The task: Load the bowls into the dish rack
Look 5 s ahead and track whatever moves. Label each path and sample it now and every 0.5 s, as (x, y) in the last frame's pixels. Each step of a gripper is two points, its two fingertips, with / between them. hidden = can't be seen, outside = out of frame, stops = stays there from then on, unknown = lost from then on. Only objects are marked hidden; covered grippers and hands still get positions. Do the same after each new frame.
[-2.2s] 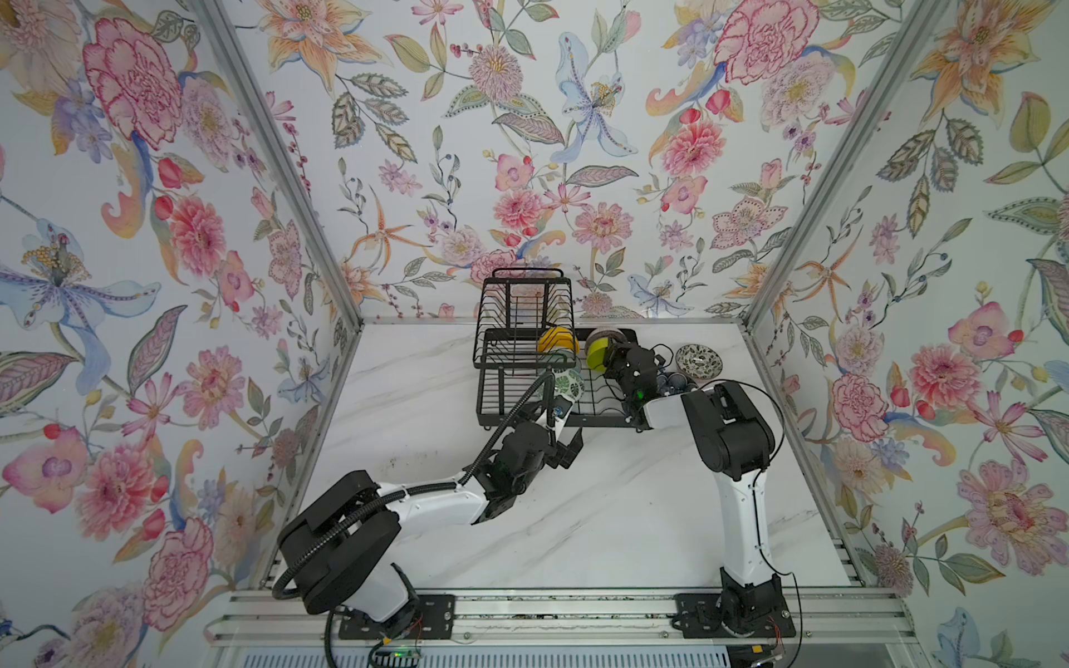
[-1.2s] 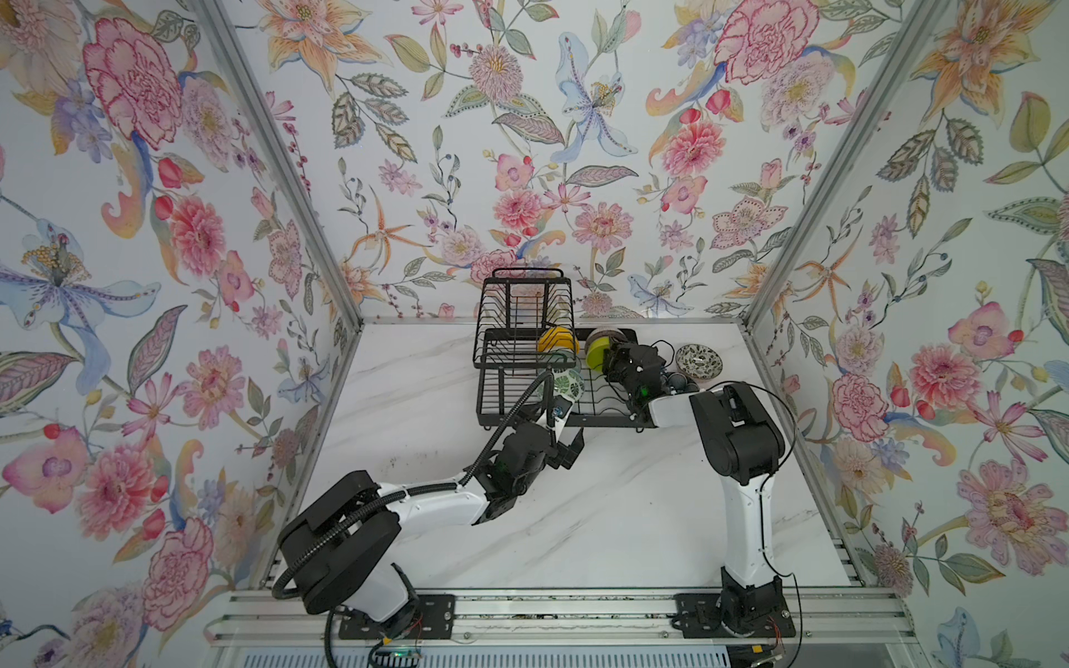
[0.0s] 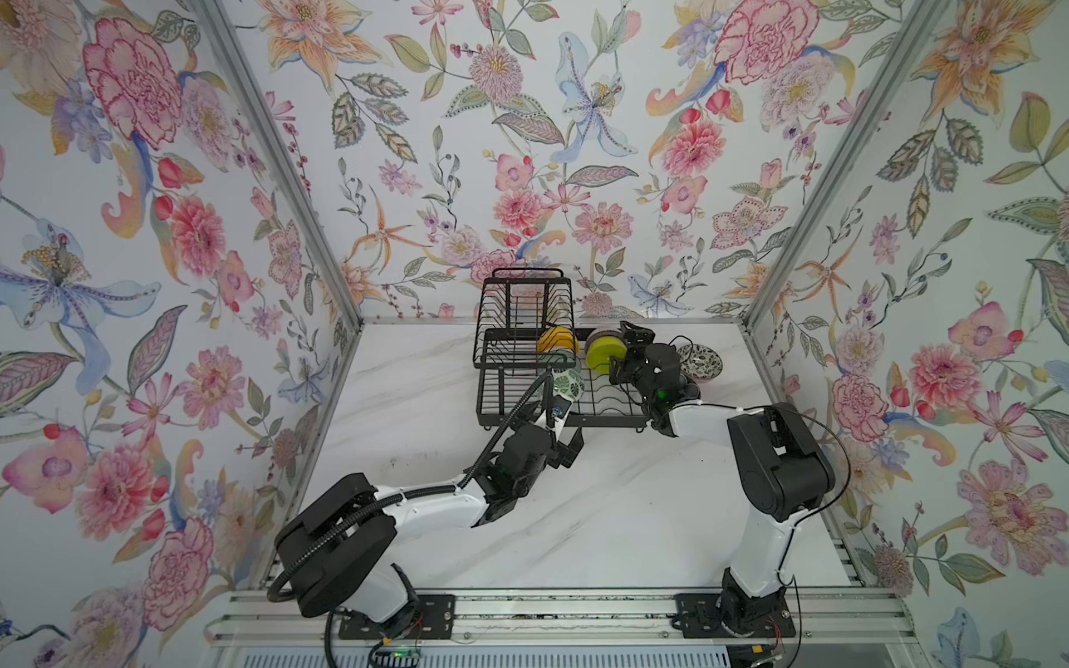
robot's left gripper: (541, 404)/(580, 428) (536, 398)/(576, 422) (580, 377)/(616, 411) (615, 377)/(642, 414) (620, 378)/(648, 415) (615, 385)/(641, 423) (607, 385)/(634, 423) (596, 387)/(626, 425) (592, 384)/(628, 418) (608, 362)/(656, 380) (616, 369)/(656, 366)
robot's right gripper: (622, 323)/(611, 355) (628, 325)/(632, 360) (647, 343)/(672, 374) (682, 385)/(713, 414) (670, 407)/(694, 429) (677, 407)/(692, 421) (686, 408)/(688, 410) (692, 423)/(694, 424) (687, 421)/(688, 423) (686, 404)/(688, 406) (685, 387)/(686, 389)

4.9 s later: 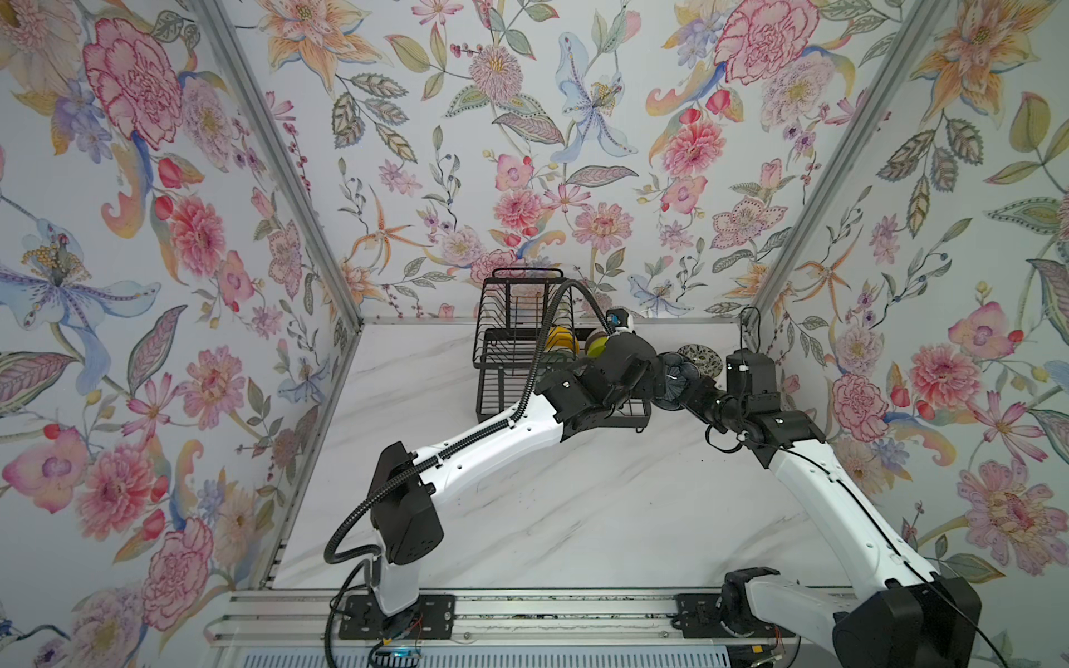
dark blue patterned bowl: (673, 381) (671, 367) (660, 377) (648, 382) (641, 382) (637, 381) (651, 373) (670, 363) (670, 356) stops
robot's left gripper: (617, 364)/(660, 363) (621, 379)/(649, 374) (629, 377)/(634, 377) (617, 384)/(623, 383) (611, 383)/(617, 383) (609, 382)/(614, 381) (610, 358)/(616, 359) (638, 346)/(643, 349) stops
robot's right gripper: (684, 392)/(686, 393) (681, 378)/(683, 380) (669, 388)/(670, 389) (659, 387)/(665, 393) (656, 381)/(668, 392) (650, 370)/(676, 396) (713, 340)/(718, 382) (720, 317)/(701, 363) (702, 329)/(683, 359) (683, 329)/(671, 346) (672, 335)/(670, 338)

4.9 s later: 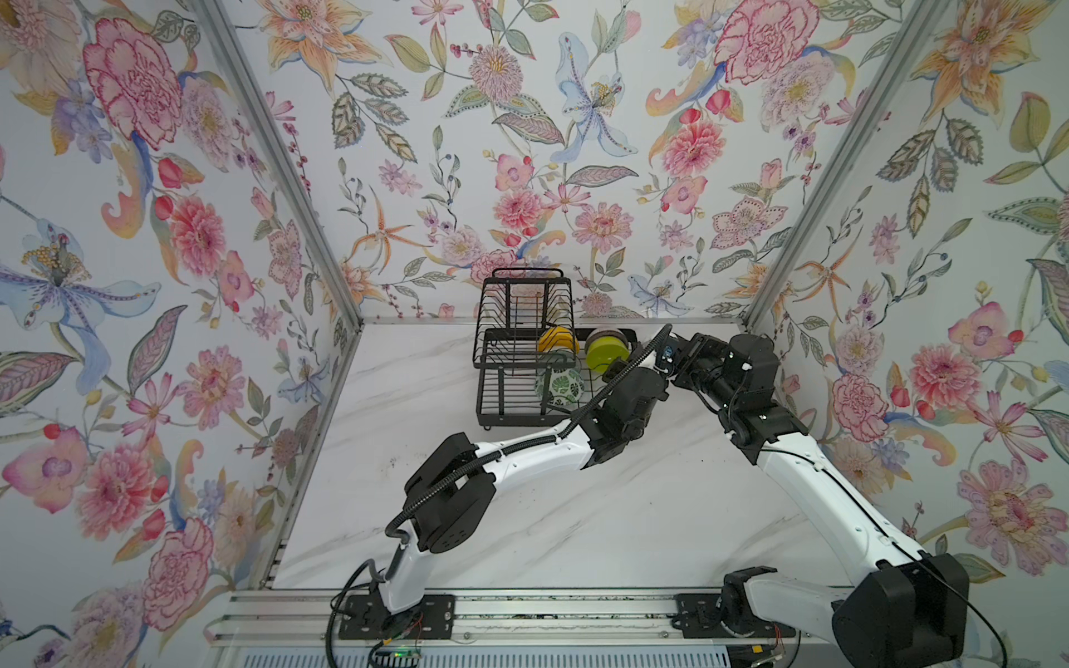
dark blue patterned bowl: (673, 354) (675, 341) (677, 328) (674, 331) (653, 349) (627, 357) (611, 357) stops
robot's left gripper: (640, 345)/(645, 348) (634, 347)/(653, 356) (614, 345)/(661, 362) (598, 376)/(645, 391) (581, 419)/(624, 429) (574, 424)/(616, 434) (560, 427)/(602, 440) (552, 425)/(592, 439) (548, 424)/(588, 436) stops
robot's right gripper: (672, 334)/(670, 337) (683, 326)/(681, 329) (699, 314)/(696, 316) (700, 314)/(697, 316) (670, 337)/(668, 339) (641, 347)/(639, 349) (621, 346)/(620, 348) stops

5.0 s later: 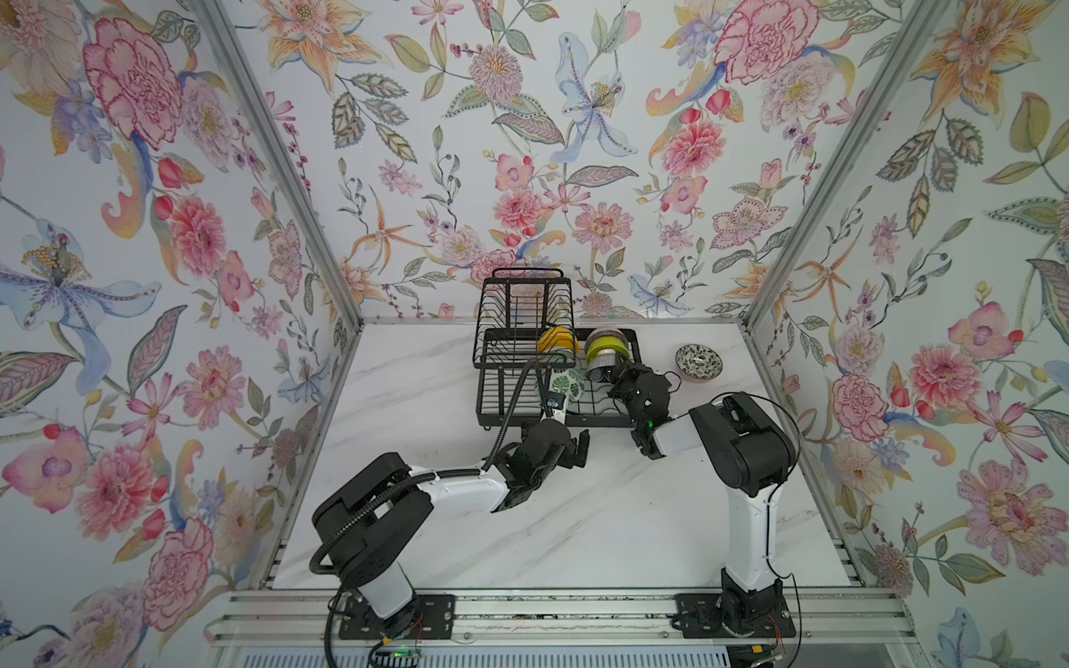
robot's left gripper: (546, 421)/(586, 432) (544, 420)/(585, 429) (543, 422)/(583, 431) (539, 423)/(580, 432) (537, 424)/(578, 433) (532, 425)/(573, 434) (529, 424)/(570, 433) (523, 421)/(564, 428) (521, 418)/(562, 426) stops

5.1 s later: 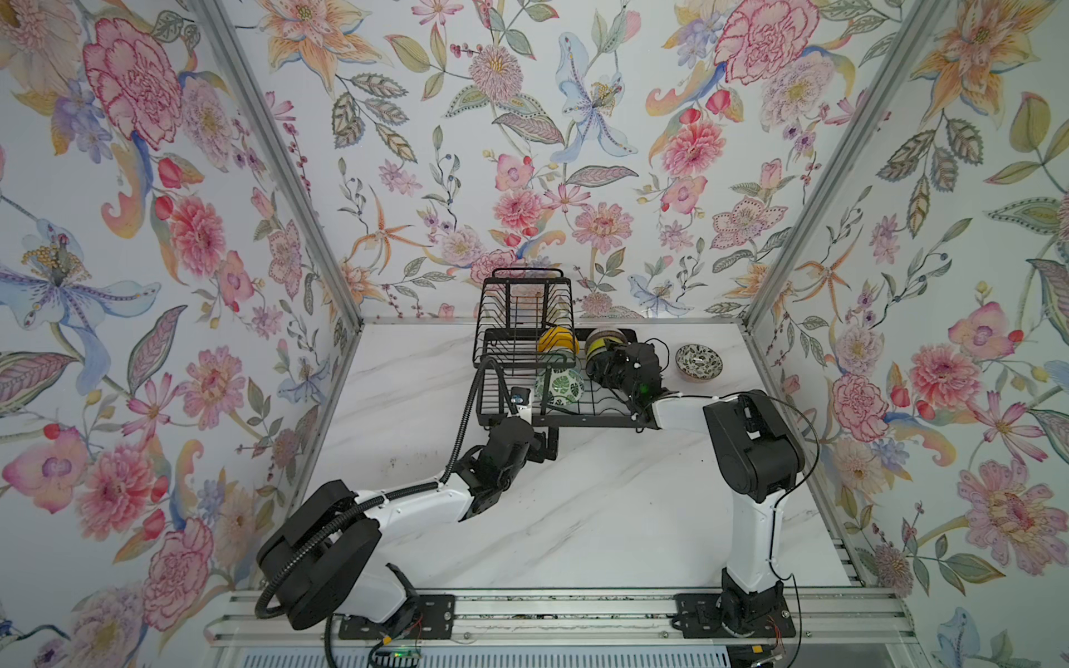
black-and-white speckled bowl: (698, 361) (698, 361) (698, 361) (698, 361) (698, 361) (698, 361) (698, 361) (696, 365) (688, 385) (679, 417) (665, 396)
robot's left gripper: (515, 415)/(556, 423) (516, 415)/(557, 420) (513, 411)/(556, 414) (560, 377)/(607, 387) (635, 357)/(679, 374) (642, 359)/(682, 383) (617, 348)/(655, 367) (615, 357)/(652, 377) (608, 360)/(648, 379) (587, 396)/(630, 403) (596, 390)/(638, 386)
robot's right gripper: (606, 339)/(598, 360) (608, 332)/(599, 357) (626, 330)/(621, 365) (713, 335)/(722, 373) (724, 367)/(744, 403) (701, 370)/(719, 396) (704, 371)/(715, 386) (705, 379)/(706, 381) (699, 401)/(700, 403) (688, 435)/(690, 437) (672, 406)/(673, 407)

